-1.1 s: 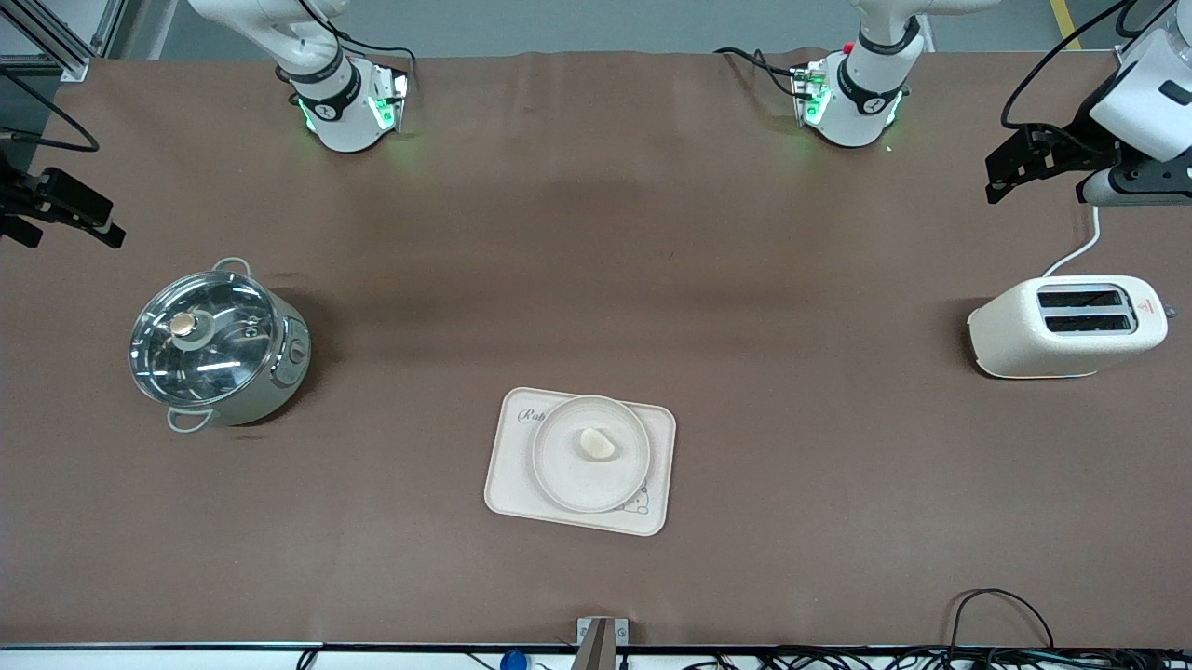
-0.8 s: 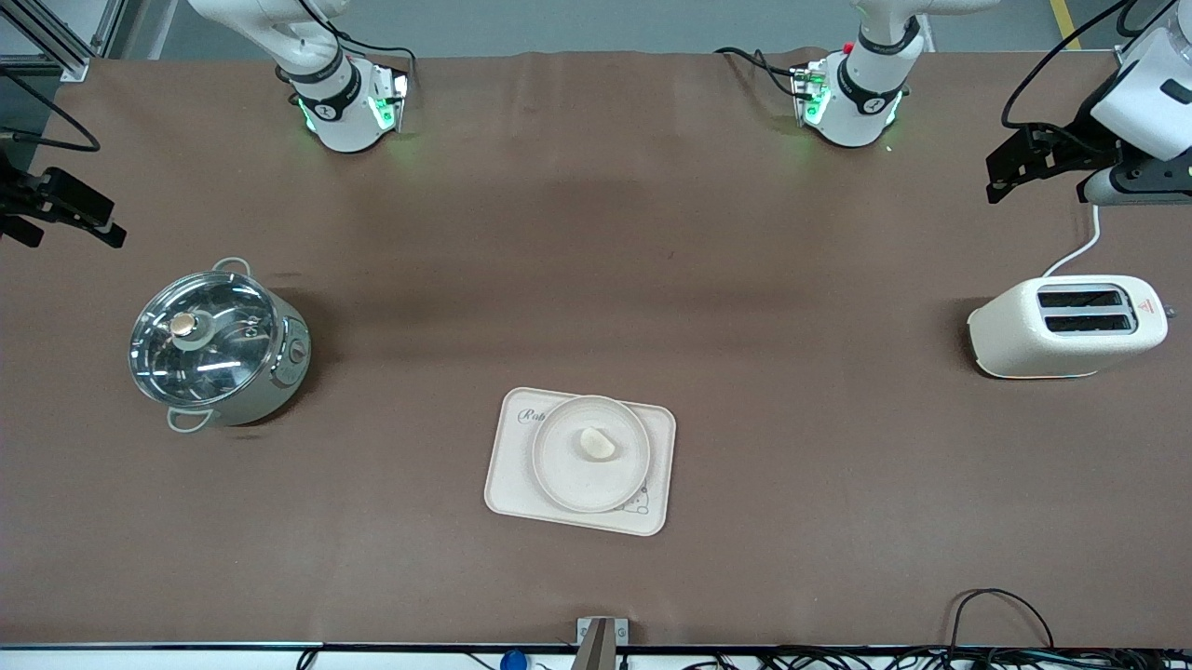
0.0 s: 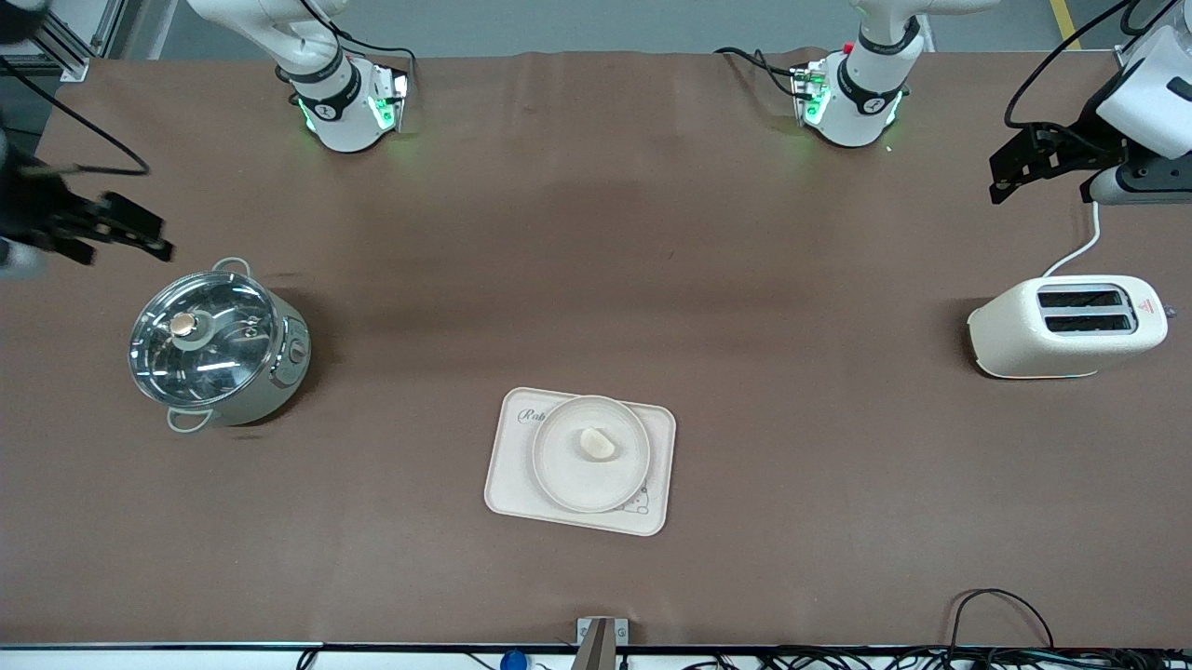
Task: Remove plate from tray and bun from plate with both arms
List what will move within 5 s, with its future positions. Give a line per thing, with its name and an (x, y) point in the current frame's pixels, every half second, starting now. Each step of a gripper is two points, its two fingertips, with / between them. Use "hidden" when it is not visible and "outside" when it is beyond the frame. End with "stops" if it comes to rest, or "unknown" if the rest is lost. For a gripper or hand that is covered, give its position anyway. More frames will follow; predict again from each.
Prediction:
round cream plate: (590, 454) (590, 454) (590, 454) (590, 454) (596, 452) (611, 432) (643, 354) (638, 296) stops
small white bun: (596, 443) (596, 443) (596, 443) (596, 443) (605, 429) (622, 395) (650, 322) (644, 268) (639, 262) (639, 262) hidden
robot's left gripper: (996, 198)/(1080, 196) (997, 199)/(1081, 198) (998, 200)/(1081, 198) (998, 200)/(1082, 198) (998, 200)/(1082, 198) (997, 202)/(1081, 200) (993, 206)/(1076, 205) (987, 207)/(1068, 204) (928, 220)/(1005, 212) (750, 289)/(813, 274) (634, 287)/(679, 263)
robot's right gripper: (92, 257)/(165, 254) (323, 366)/(375, 361) (461, 422)/(504, 430) (508, 433)/(547, 439) (545, 433)/(560, 435) (549, 439)/(551, 439) (585, 362)/(587, 362) (586, 291)/(587, 290) (546, 310)/(571, 309) (355, 382)/(408, 377) (166, 365)/(231, 356)

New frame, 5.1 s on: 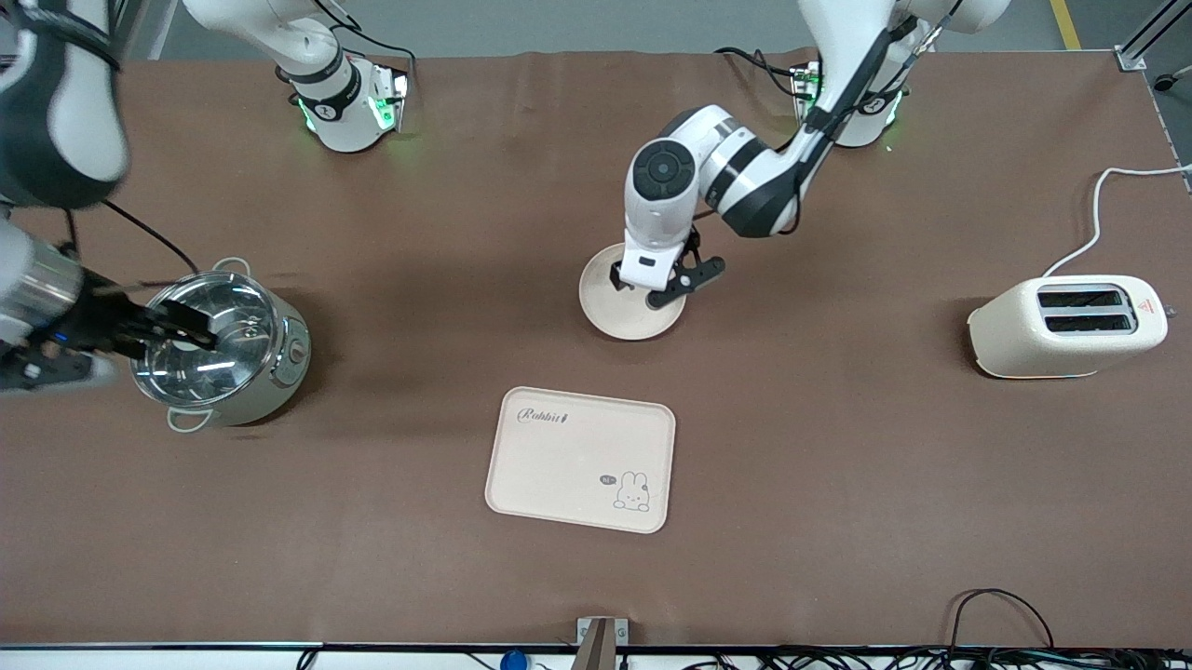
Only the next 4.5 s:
small white bun: hidden (639, 262) hidden hidden hidden hidden (836, 412) stops
robot's left gripper: (630, 284)/(674, 259) (627, 270)/(657, 245) (624, 279)/(648, 257) (624, 279)/(636, 268) (669, 320)/(681, 305) (826, 398)/(838, 383) (827, 430)/(844, 408) (840, 446)/(877, 410) (929, 391)/(990, 359) (1011, 288)/(1091, 275)
robot's right gripper: (147, 354)/(213, 345) (58, 258)/(131, 257) (67, 234)/(146, 228) (58, 225)/(139, 222) (36, 220)/(121, 218) (35, 220)/(120, 218) (36, 220)/(121, 218) (36, 220)/(120, 218) (35, 222)/(120, 220) (8, 233)/(94, 234)

